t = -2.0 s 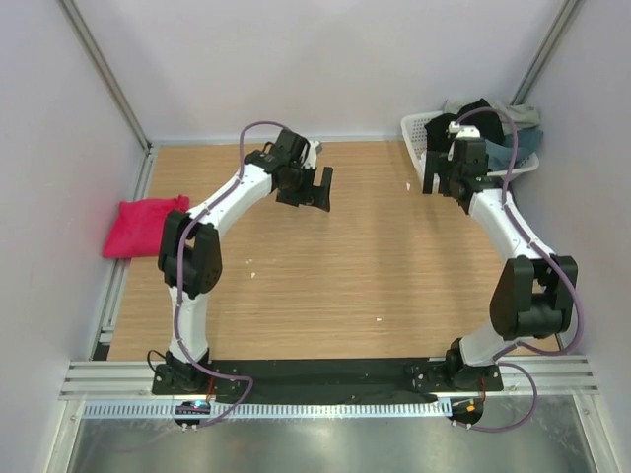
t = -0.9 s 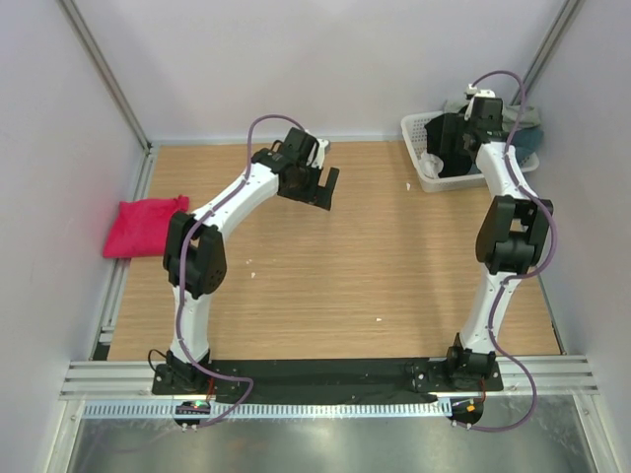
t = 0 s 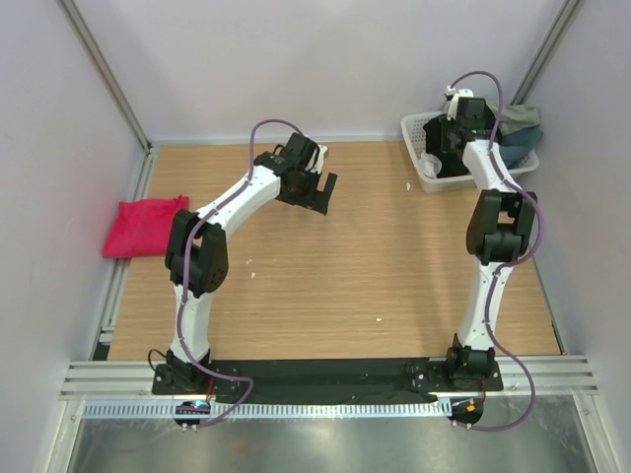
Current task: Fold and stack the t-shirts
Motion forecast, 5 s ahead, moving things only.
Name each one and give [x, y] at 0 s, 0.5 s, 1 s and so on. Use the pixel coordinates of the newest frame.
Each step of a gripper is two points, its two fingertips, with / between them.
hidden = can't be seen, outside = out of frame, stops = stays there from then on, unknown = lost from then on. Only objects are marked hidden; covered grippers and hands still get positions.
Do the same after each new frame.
black t-shirt: [461, 136] [455, 142] [426, 81] [372, 143] [360, 246] [360, 246] [360, 246] [360, 246] [317, 220] [274, 204] [270, 204]
robot's left gripper: [296, 203]/[326, 212] [296, 202]/[325, 210] [270, 165]/[301, 177] [217, 141]/[251, 146] [260, 194]/[288, 199] [304, 243]/[321, 245] [307, 250]/[317, 249] [313, 252]/[313, 252] [301, 219]/[301, 219] [317, 124]/[317, 124] [237, 157]/[259, 157]
robot's right gripper: [447, 144]/[448, 144] [453, 115]/[454, 115] [441, 19]/[442, 18] [388, 71]/[407, 65] [371, 194]/[395, 179] [358, 194]/[381, 180] [360, 188]/[384, 174] [361, 185]/[385, 171] [362, 182]/[386, 167] [365, 180]/[389, 164] [365, 179]/[390, 163]

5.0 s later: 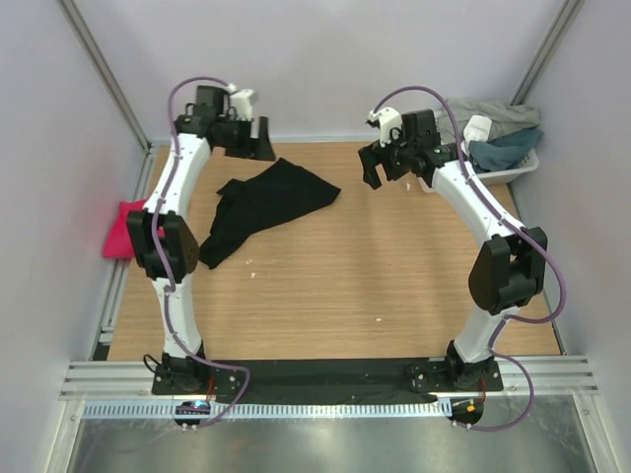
black t-shirt: [270, 204] [270, 204] [270, 204] [270, 204] [266, 175] [262, 129] [289, 204] [297, 261] stops
robot's left gripper: [254, 155]/[276, 157] [221, 187]/[239, 183] [219, 191]/[231, 188] [229, 193]/[235, 192] [241, 192]/[241, 192] [262, 95]/[262, 95] [290, 121]/[290, 121] [318, 140]/[322, 141] [246, 157]/[257, 152] [243, 226]/[254, 222] [247, 242]/[256, 238]
robot's right gripper: [365, 179]/[390, 163] [366, 181]/[391, 165] [367, 182]/[393, 165] [365, 180]/[390, 162] [364, 180]/[390, 162] [360, 177]/[385, 158] [363, 181]/[387, 162] [364, 178]/[389, 160] [358, 157]/[385, 138] [297, 181]/[317, 168] [292, 200]/[312, 192]

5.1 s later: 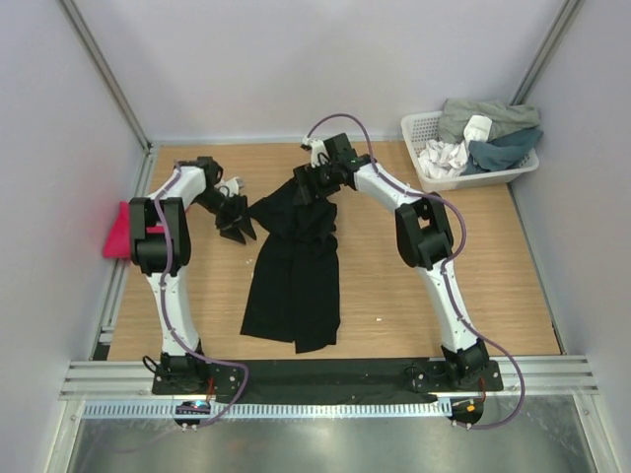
black t-shirt: [296, 264] [324, 240] [324, 245] stops
robot's left gripper: [247, 242]/[256, 238] [267, 247]/[275, 244] [264, 255]/[272, 253] [238, 262]/[247, 263] [237, 276]/[245, 276] [243, 271]/[250, 271] [249, 272]/[249, 272] [251, 274]/[252, 274] stops
robot's right gripper: [296, 203]/[316, 195] [356, 187]/[379, 185] [365, 194]/[389, 191] [360, 150]/[384, 146] [330, 167]/[353, 161] [331, 165]/[354, 160] [330, 169]/[352, 164] [322, 179]/[344, 170] [318, 182]/[337, 170] [323, 182]/[335, 173] [327, 176]/[329, 174]

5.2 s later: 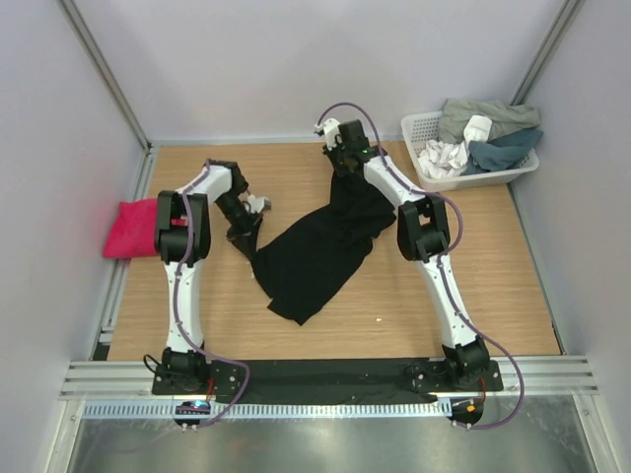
black t-shirt: [326, 243] [332, 157] [321, 180] [387, 235] [355, 277] [344, 283] [343, 278] stops
robot's left gripper: [254, 260]/[255, 260] [240, 170]/[240, 170] [214, 139]/[214, 139] [186, 169]/[186, 169] [231, 204]/[231, 204] [258, 216]/[260, 217] [230, 217]/[242, 220] [232, 242]/[241, 242] [231, 254]/[239, 254] [234, 256]/[240, 256] [238, 256]/[238, 256]
robot's right gripper: [336, 166]/[338, 165] [408, 77]/[411, 75] [444, 97]/[445, 96] [546, 110]/[548, 110] [459, 146]/[460, 146] [400, 156]/[401, 155] [394, 152]/[395, 152] [392, 147]/[393, 147] [384, 149]/[384, 149] stops

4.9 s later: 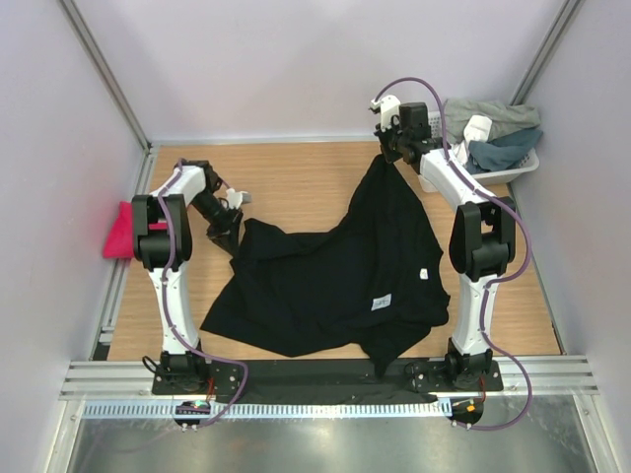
black t-shirt: [342, 277] [342, 271] [340, 232] [376, 219] [467, 233] [442, 237] [421, 229] [427, 233] [441, 235] [447, 235] [448, 235]
robot's left gripper: [238, 256]/[239, 256] [232, 227]/[232, 227] [231, 168]/[231, 168] [189, 140]/[189, 140] [170, 147]/[170, 147] [230, 176]/[230, 176] [288, 211]/[292, 216] [349, 226]/[356, 234] [381, 234]/[387, 234] [401, 252]/[408, 249] [391, 247]/[398, 244]
robot's right gripper: [382, 150]/[383, 149] [388, 145]/[389, 145] [436, 92]/[437, 92] [489, 109]/[491, 109] [546, 107]/[548, 107] [454, 90]/[455, 90] [444, 88]/[445, 87] [480, 94]/[481, 93] [517, 118]/[518, 118] [528, 127]/[529, 127] [529, 132]/[530, 132]

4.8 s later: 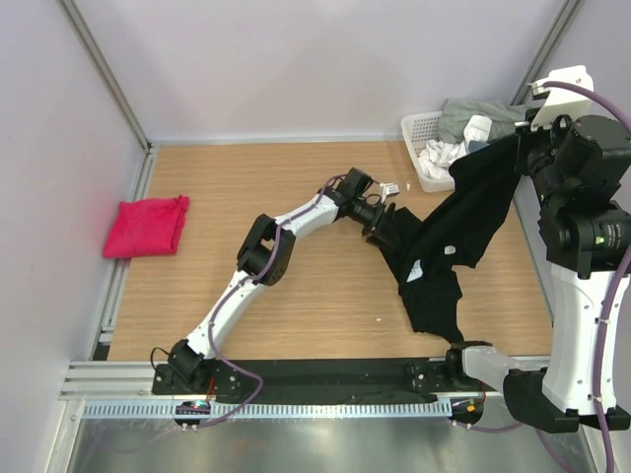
black t-shirt: [448, 235] [450, 235] [451, 235] [441, 227] [398, 230] [371, 231] [366, 227] [363, 224] [363, 224] [359, 223] [354, 223]
robot's left gripper: [394, 250]/[401, 247] [393, 246]/[400, 243] [403, 252]/[407, 251] [399, 242]/[399, 242] [331, 223]/[331, 223] [289, 240]/[289, 240] [282, 189]/[292, 195] [292, 235]/[305, 239] [304, 232]/[304, 233] [300, 193]/[300, 193] [301, 199]/[309, 201]
robot's right gripper: [530, 131]/[531, 131] [527, 132]/[529, 132] [532, 137]/[533, 137] [535, 141]/[536, 141] [507, 160]/[508, 160] [469, 160]/[470, 160] [458, 144]/[459, 144] [456, 146]/[457, 146] [458, 152]/[459, 152] [465, 148]/[466, 148] [462, 153]/[463, 153]

